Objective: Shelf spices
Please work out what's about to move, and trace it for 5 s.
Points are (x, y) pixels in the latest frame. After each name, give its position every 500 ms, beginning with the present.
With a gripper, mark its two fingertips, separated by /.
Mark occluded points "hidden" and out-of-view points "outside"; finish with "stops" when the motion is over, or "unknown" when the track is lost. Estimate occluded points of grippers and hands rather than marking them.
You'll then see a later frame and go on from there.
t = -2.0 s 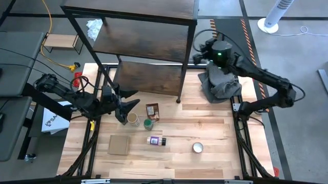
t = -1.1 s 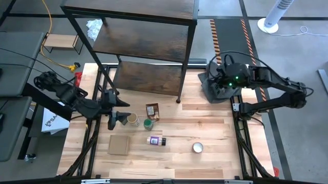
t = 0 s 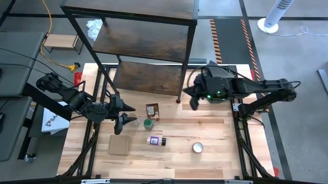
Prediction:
robot's left gripper: (136, 110)/(137, 118) (136, 103)/(138, 111) (137, 102)/(140, 110) (137, 101)/(139, 109) (137, 100)/(139, 108) (130, 106)/(133, 113) (113, 110)/(119, 117) (119, 111)/(125, 118) (126, 111)/(132, 118) (128, 112)/(132, 121) (129, 112)/(134, 120)
robot's right gripper: (182, 90)/(182, 90) (182, 74)/(182, 74) (178, 84)/(178, 84) (179, 89)/(179, 89) (180, 88)/(180, 88) (180, 88)/(180, 88) (175, 91)/(175, 91) (173, 96)/(173, 96) stops

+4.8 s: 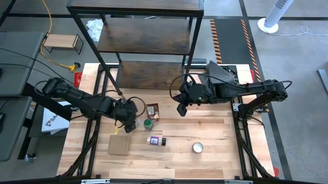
spice jar with tan lid: (133, 120) hidden hidden hidden hidden (122, 115) (122, 115) (121, 114) hidden hidden hidden
small dark spice tin: hidden (122, 119) (122, 119) (121, 118) (118, 118) (115, 117) stops
robot's left gripper: (131, 112)/(135, 121) (129, 112)/(135, 119) (129, 113)/(135, 121) (131, 112)/(137, 120) (127, 112)/(132, 121) (125, 101)/(129, 111) (131, 101)/(133, 111) (121, 102)/(126, 114) (115, 105)/(121, 116) (115, 108)/(120, 118) (118, 108)/(121, 119)

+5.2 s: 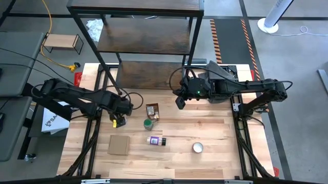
robot's left gripper: (117, 108)/(121, 119) (117, 110)/(121, 119) (124, 105)/(128, 113) (125, 81)/(132, 89) (123, 74)/(129, 82) (125, 72)/(131, 80) (125, 69)/(131, 78) (125, 68)/(130, 77) (133, 68)/(138, 78) (138, 71)/(145, 77) (144, 74)/(146, 75)

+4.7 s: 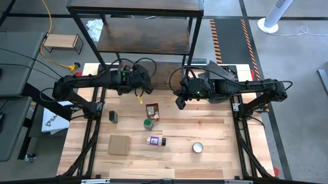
robot's left gripper: (143, 73)/(147, 77) (144, 76)/(144, 76) (124, 78)/(124, 78) (122, 83)/(122, 83) (139, 81)/(139, 81) (139, 77)/(139, 77) (143, 71)/(143, 71) (142, 71)/(142, 71) (134, 72)/(134, 72) (140, 63)/(140, 63) (140, 62)/(140, 62)

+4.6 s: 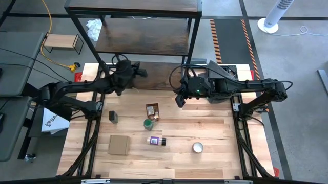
robot's left gripper: (139, 62)/(139, 62) (139, 62)/(139, 62) (132, 62)/(132, 62) (142, 74)/(142, 74) (135, 111)/(135, 111) (122, 110)/(123, 111) (108, 113)/(114, 118) (103, 117)/(112, 119) (105, 118)/(114, 119) stops
robot's right gripper: (173, 91)/(173, 91) (173, 91)/(173, 91) (173, 91)/(173, 91) (173, 96)/(173, 96) (171, 98)/(171, 98) (170, 96)/(170, 96) (173, 96)/(173, 95) (173, 96)/(173, 95) (170, 96)/(170, 96) (153, 122)/(153, 115) (142, 126)/(143, 116)

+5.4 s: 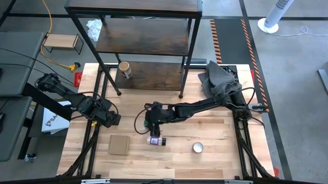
spice jar with green lid: (148, 124) hidden hidden hidden hidden hidden hidden (155, 81) (156, 80) (156, 78) (155, 76)
robot's right gripper: (145, 126)/(147, 117) (144, 127)/(145, 117) (145, 127)/(146, 118) (145, 128)/(147, 119) (146, 125)/(147, 118) (138, 102)/(140, 95) (153, 76)/(159, 72) (151, 77)/(158, 72) (147, 75)/(155, 67) (158, 88)/(158, 88) (156, 80)/(156, 80)

